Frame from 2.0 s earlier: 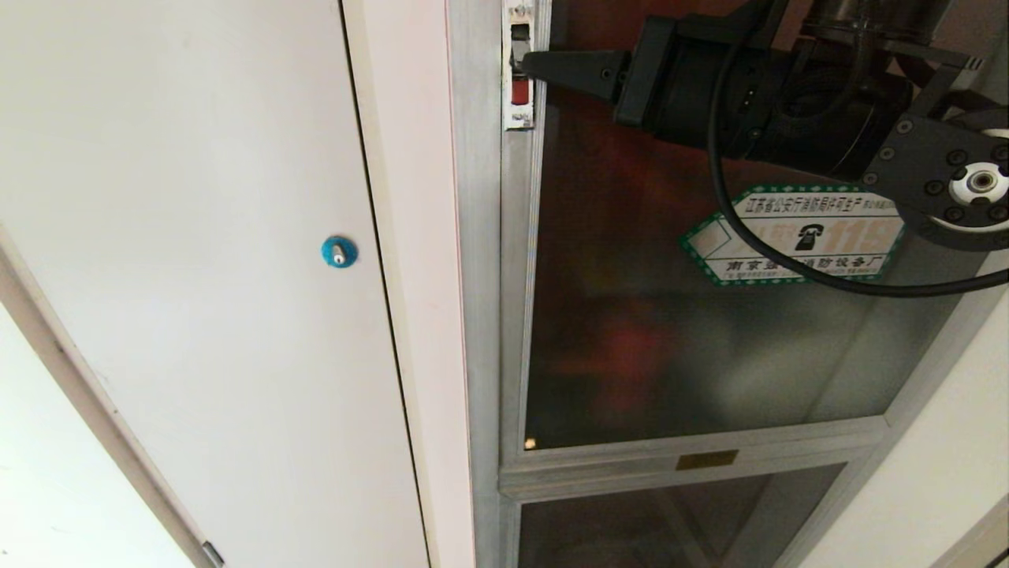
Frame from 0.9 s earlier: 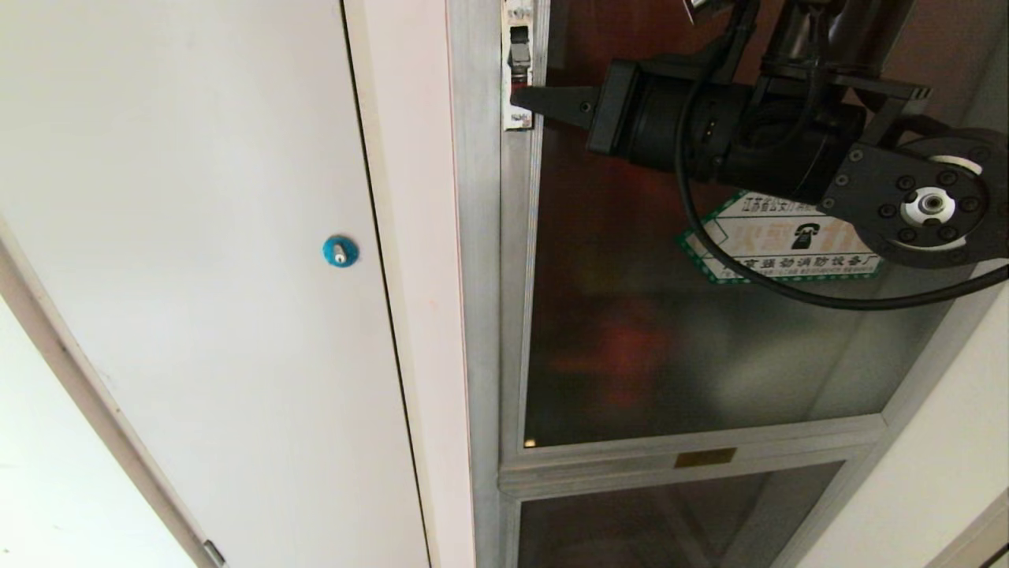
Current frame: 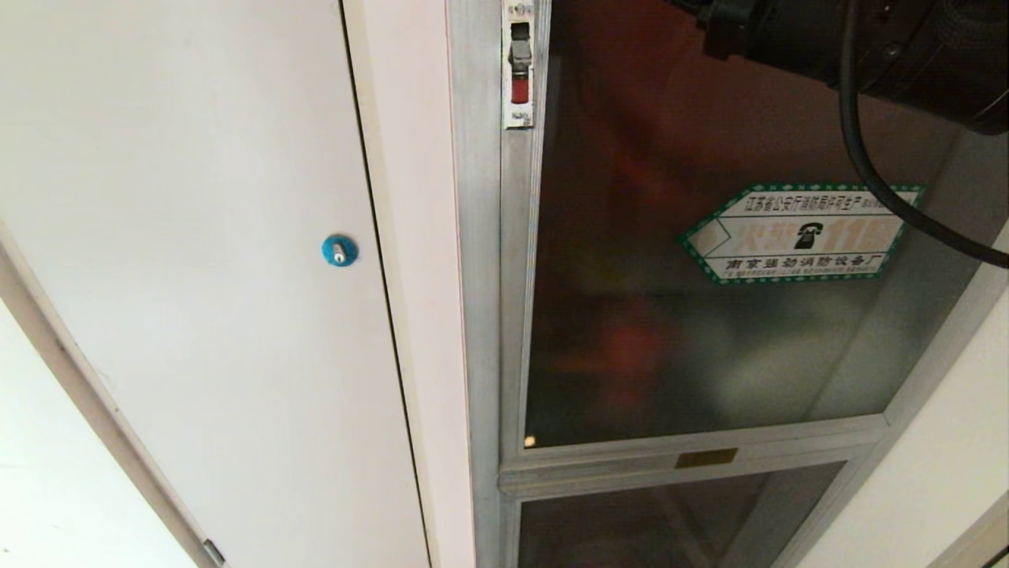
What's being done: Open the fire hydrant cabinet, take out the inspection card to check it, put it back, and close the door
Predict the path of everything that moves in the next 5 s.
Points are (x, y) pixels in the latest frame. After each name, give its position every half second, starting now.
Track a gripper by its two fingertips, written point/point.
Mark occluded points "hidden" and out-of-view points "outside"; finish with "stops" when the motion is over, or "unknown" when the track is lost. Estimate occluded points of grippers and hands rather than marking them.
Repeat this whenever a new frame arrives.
black robot gripper: (623, 0)/(626, 0) (574, 0)/(578, 0) (530, 15)/(532, 13) (510, 29)/(511, 24) (505, 40)/(506, 35) (502, 59)/(504, 54) (500, 78)/(502, 73) (519, 76)/(520, 71) (621, 40)/(625, 37) (793, 0)/(799, 0) outside

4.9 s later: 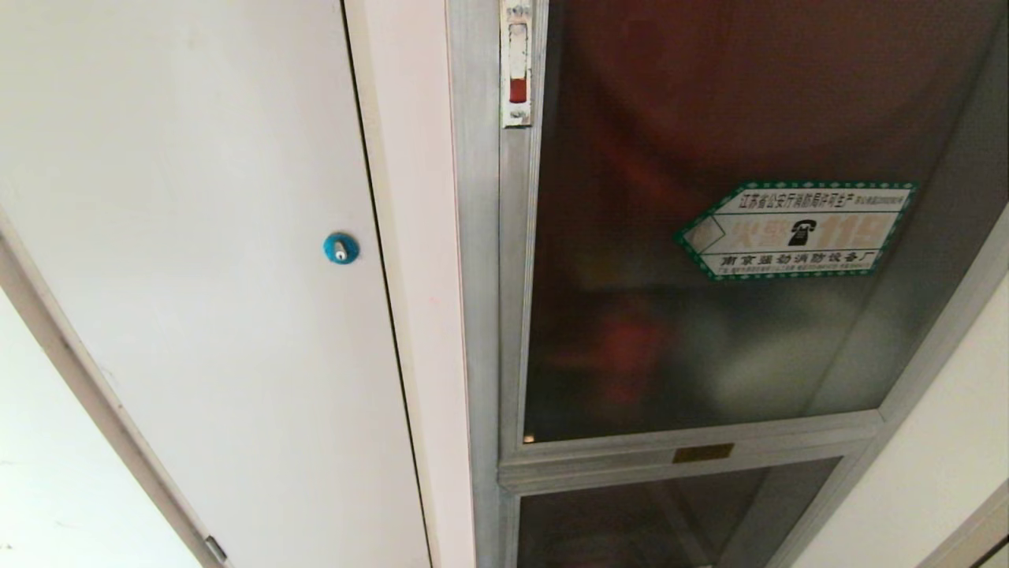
metal latch handle: (517, 50) (518, 52) (518, 52) (518, 52) (519, 52) (514, 51) (509, 50) (628, 52) stops

